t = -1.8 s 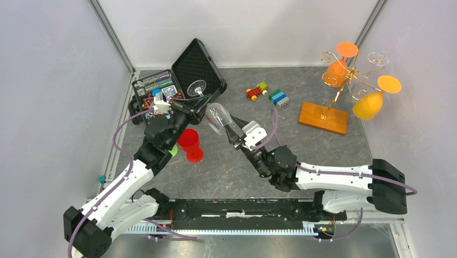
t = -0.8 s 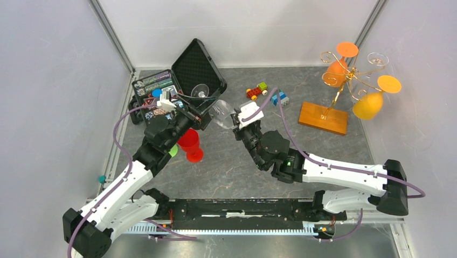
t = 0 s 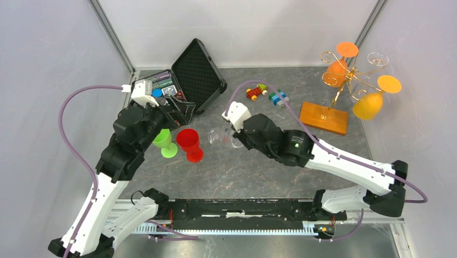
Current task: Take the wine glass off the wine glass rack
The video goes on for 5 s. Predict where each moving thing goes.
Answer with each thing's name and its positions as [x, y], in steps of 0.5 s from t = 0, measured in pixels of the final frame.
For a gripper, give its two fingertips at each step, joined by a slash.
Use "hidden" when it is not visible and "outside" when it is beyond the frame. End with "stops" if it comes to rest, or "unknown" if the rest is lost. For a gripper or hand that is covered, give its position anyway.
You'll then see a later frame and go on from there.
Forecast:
clear wine glass: [224, 138] [222, 140] [219, 142] [216, 141] [214, 139] stops
robot's left gripper: [174, 106]/[193, 103] [143, 113]/[165, 107] [135, 118]/[156, 110] [136, 118]/[156, 110] [136, 118]/[157, 110] [141, 117]/[162, 111] [160, 112]/[181, 109] [167, 113]/[188, 111] stops
robot's right gripper: [239, 130]/[239, 130] [233, 142]/[233, 142] [226, 134]/[226, 134] [221, 133]/[224, 128] [216, 130]/[221, 120] [231, 100]/[245, 83] [328, 48]/[348, 41] [347, 49]/[367, 42] [338, 49]/[359, 41] [339, 49]/[360, 40] [342, 54]/[356, 47]

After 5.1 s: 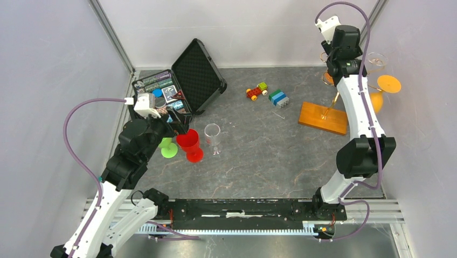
orange wine glass: [340, 67] [340, 66] [341, 65] [343, 63] [345, 61] [346, 60] [348, 59] [350, 58] [348, 61] [339, 56] [321, 43]
robot's right gripper: [343, 54]/[355, 48] [341, 50]/[345, 47] [345, 49]/[345, 49] [348, 47]/[348, 47] [353, 42]/[353, 42] [353, 44]/[353, 44] [354, 37]/[354, 37] [358, 40]/[358, 40] [355, 48]/[355, 48] [344, 41]/[344, 41] [336, 35]/[336, 35]

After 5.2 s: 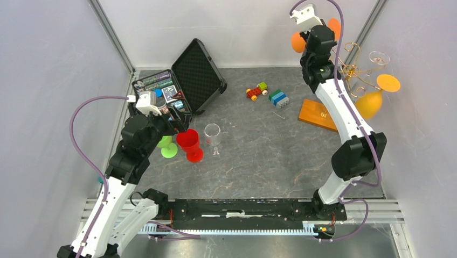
orange wine glass: [312, 38] [280, 55] [246, 101] [240, 110] [243, 112] [249, 122] [241, 138] [237, 140] stops
robot's left gripper: [170, 114]/[189, 112] [179, 113]/[197, 113] [217, 108]/[226, 109] [233, 115]/[238, 114] [239, 114]/[239, 114] [254, 126]/[254, 126] [246, 142]/[246, 142] [241, 143]/[244, 146] [241, 127]/[254, 137] [220, 116]/[240, 130] [212, 117]/[232, 130]
robot's right gripper: [331, 30]/[331, 30] [310, 47]/[310, 47] [270, 100]/[270, 100] [266, 104]/[266, 104] [264, 109]/[272, 105] [290, 105]/[307, 97] [314, 105]/[336, 101] [317, 106]/[339, 103] [322, 103]/[350, 98] [353, 80]/[380, 75] [373, 75]/[399, 70]

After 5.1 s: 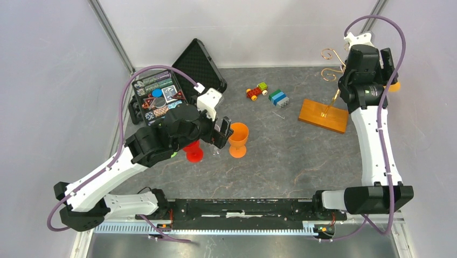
robot's left gripper: [212, 117]/[232, 130] [211, 116]/[231, 129] [210, 116]/[231, 130] [208, 109]/[229, 123] [200, 99]/[224, 111] stops
robot's right gripper: [374, 79]/[397, 74] [378, 82]/[396, 78] [385, 83]/[402, 81] [390, 85]/[402, 84] [383, 81]/[398, 78] [375, 78]/[390, 74] [376, 78]/[391, 74] [361, 79]/[377, 74] [363, 79]/[376, 74] [369, 80]/[384, 76] [378, 82]/[385, 80]

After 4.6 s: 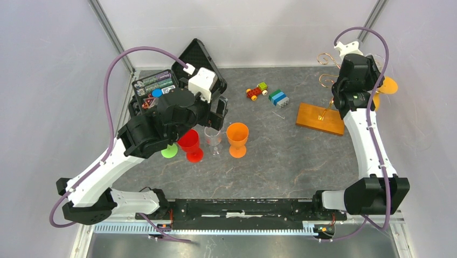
yellow wine glass: [373, 98] [375, 99] [373, 98] [370, 97] [366, 90] [370, 83] [379, 82] [390, 91] [400, 112] [372, 117] [330, 115]
robot's left gripper: [202, 98]/[226, 109] [202, 97]/[226, 109] [202, 96]/[226, 108] [203, 95]/[227, 108] [203, 94]/[227, 107] [202, 94]/[227, 107] [203, 94]/[227, 107] [204, 94]/[228, 107] [211, 96]/[233, 110] [233, 105]/[251, 121] [249, 112]/[265, 125]
robot's right gripper: [372, 80]/[384, 77] [380, 82]/[383, 81] [385, 81]/[385, 81] [378, 82]/[378, 82] [371, 75]/[371, 75] [377, 66]/[377, 66] [389, 66]/[389, 66] [399, 72]/[399, 72] [414, 96]/[414, 96] [418, 108]/[418, 108] [355, 105]/[355, 105]

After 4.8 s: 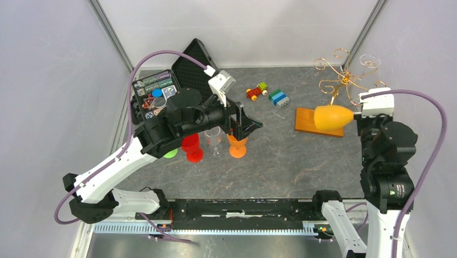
yellow wine glass: [341, 117] [306, 112] [284, 108] [280, 107] [275, 108] [268, 123] [261, 139] stops
robot's left gripper: [245, 110]/[262, 124] [246, 114]/[264, 122] [248, 106]/[264, 111] [261, 111]/[267, 112] [267, 111]/[267, 111] [266, 123]/[266, 123] [271, 139]/[271, 139] [270, 139]/[270, 139] [266, 133]/[275, 141] [243, 111]/[263, 126] [239, 111]/[260, 125]
robot's right gripper: [371, 106]/[371, 106] [325, 98]/[325, 98] [314, 98]/[314, 98] [310, 98]/[310, 98] [300, 102]/[311, 97] [308, 101]/[327, 93] [335, 96]/[360, 96] [336, 98]/[362, 98] [338, 95]/[364, 94] [365, 62]/[396, 60] [363, 60]/[379, 54]

